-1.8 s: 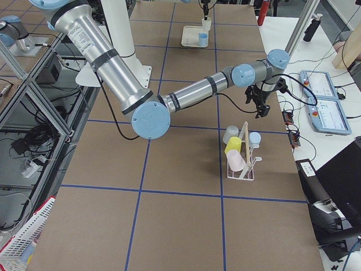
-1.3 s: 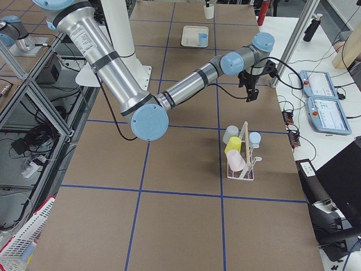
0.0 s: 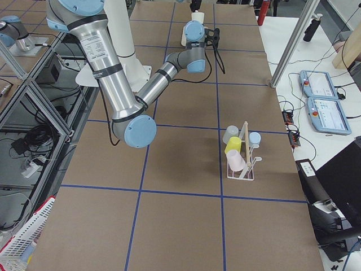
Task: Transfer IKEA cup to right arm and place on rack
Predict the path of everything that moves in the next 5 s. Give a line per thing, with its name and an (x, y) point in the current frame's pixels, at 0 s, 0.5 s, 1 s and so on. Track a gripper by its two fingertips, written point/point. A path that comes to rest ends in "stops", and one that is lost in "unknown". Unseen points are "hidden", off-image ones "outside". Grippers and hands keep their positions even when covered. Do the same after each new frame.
cream white cup: (197, 19) (198, 14) (198, 10) (198, 7) (197, 7) (195, 7) stops
robot's left gripper: (194, 19)/(194, 19) (190, 17)/(191, 17) (190, 11)/(191, 11) (191, 5)/(192, 4) (189, 6)/(190, 6) (187, 4)/(188, 4) (186, 4)/(186, 4) stops
robot's right gripper: (201, 34)/(200, 51) (191, 24)/(190, 41) (186, 15)/(185, 31) (186, 9)/(186, 24) (189, 3)/(191, 19) (192, 2)/(194, 17) stops

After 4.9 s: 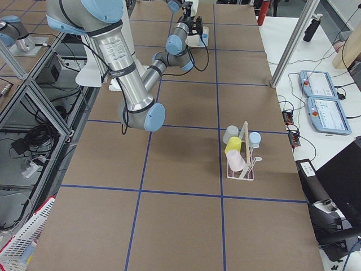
cream white cup: (193, 7) (193, 8) (197, 15) (213, 36) (228, 58) (242, 79) (251, 100) (259, 121) (266, 139) (264, 142) (261, 145)
robot's left gripper: (184, 6)/(185, 5) (180, 7)/(184, 6) (181, 4)/outside (190, 12)/(200, 4) (201, 22)/(207, 16) (205, 22)/(211, 18) (208, 21)/(214, 18) stops
robot's right gripper: (192, 3)/(193, 15) (192, 3)/(194, 14) (192, 2)/(194, 14) (200, 18)/(203, 29) (221, 44)/(225, 56) (244, 72)/(248, 83) (256, 104)/(262, 114) (274, 122)/(282, 133) (268, 130)/(275, 140) (265, 133)/(272, 144) (263, 136)/(270, 147)

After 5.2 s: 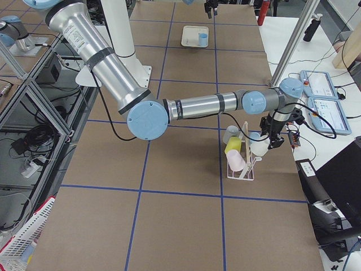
cream white cup: (260, 146) (259, 147) (257, 149) (256, 150) (255, 150) stops
robot's left gripper: (209, 19)/(214, 16) (209, 19)/(214, 16) (210, 19)/(215, 16) (210, 19)/(215, 16) (210, 16)/(214, 15) (207, 13)/(209, 14) (201, 15)/(203, 17) (200, 26)/(201, 30) (201, 32)/(201, 36) (201, 36)/(201, 38) (201, 35)/(201, 35)
robot's right gripper: (262, 137)/(269, 148) (261, 140)/(267, 150) (259, 139)/(266, 149) (259, 133)/(268, 147) (262, 128)/(273, 142) (261, 129)/(271, 143) (261, 123)/(270, 137) (250, 122)/(259, 137) (247, 122)/(255, 137) stops

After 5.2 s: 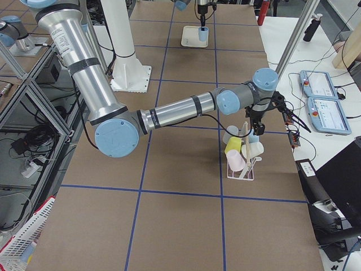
light blue cup: (203, 34) (209, 31) (210, 28) (203, 25) (198, 22) (194, 18) (196, 13) (198, 8) (196, 8) stops
robot's left gripper: (202, 32)/(202, 32) (208, 28)/(208, 28) (207, 28)/(208, 28) (199, 27)/(199, 27) (193, 24)/(193, 24) (188, 23)/(188, 22) (190, 18)/(190, 18) (191, 11)/(192, 11) (187, 12)/(188, 12) stops
robot's right gripper: (248, 117)/(255, 133) (244, 93)/(246, 110) (227, 65)/(226, 81) (219, 48)/(217, 64) (205, 34)/(205, 51) (198, 23)/(198, 41) (195, 16)/(196, 33) (194, 10)/(195, 27) (192, 6)/(193, 23) stops

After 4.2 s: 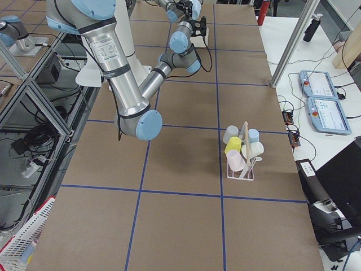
light blue cup: (195, 8) (194, 8) (193, 8) (192, 8) (196, 14) (204, 26) (223, 53) (238, 84) (250, 117) (262, 150) (270, 156)
robot's left gripper: (187, 12)/(187, 12) (185, 13)/(186, 13) (185, 13)/(185, 13) (184, 14)/(185, 14) (180, 14)/(191, 10) (187, 19)/(199, 10) (201, 34)/(208, 27) (217, 25)/(220, 25) (221, 5)/(222, 11) outside/(214, 6) outside/(208, 3)
robot's right gripper: (192, 5)/(193, 22) (192, 4)/(193, 21) (192, 4)/(193, 21) (192, 5)/(193, 18) (192, 5)/(193, 18) (201, 20)/(203, 33) (221, 48)/(223, 60) (241, 75)/(244, 87) (253, 108)/(257, 120) (264, 139)/(270, 152) (272, 148)/(278, 160)

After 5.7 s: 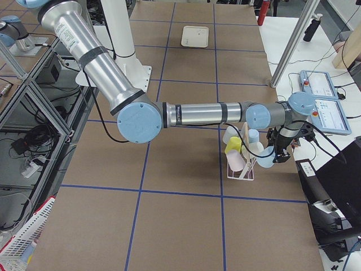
light blue cup: (267, 157) (264, 158) (261, 159) (259, 161) (257, 164) stops
robot's left gripper: outside/(208, 3) outside/(208, 3) outside/(208, 3) outside/(208, 3) outside/(208, 3) outside/(207, 3) outside/(205, 0) outside outside outside/(195, 1) outside/(195, 1)
robot's right gripper: (269, 148)/(274, 161) (266, 149)/(271, 161) (262, 151)/(268, 163) (259, 152)/(264, 164) (257, 148)/(265, 164) (263, 137)/(271, 153) (244, 143)/(251, 161) (213, 150)/(217, 169) (205, 151)/(207, 171) stops

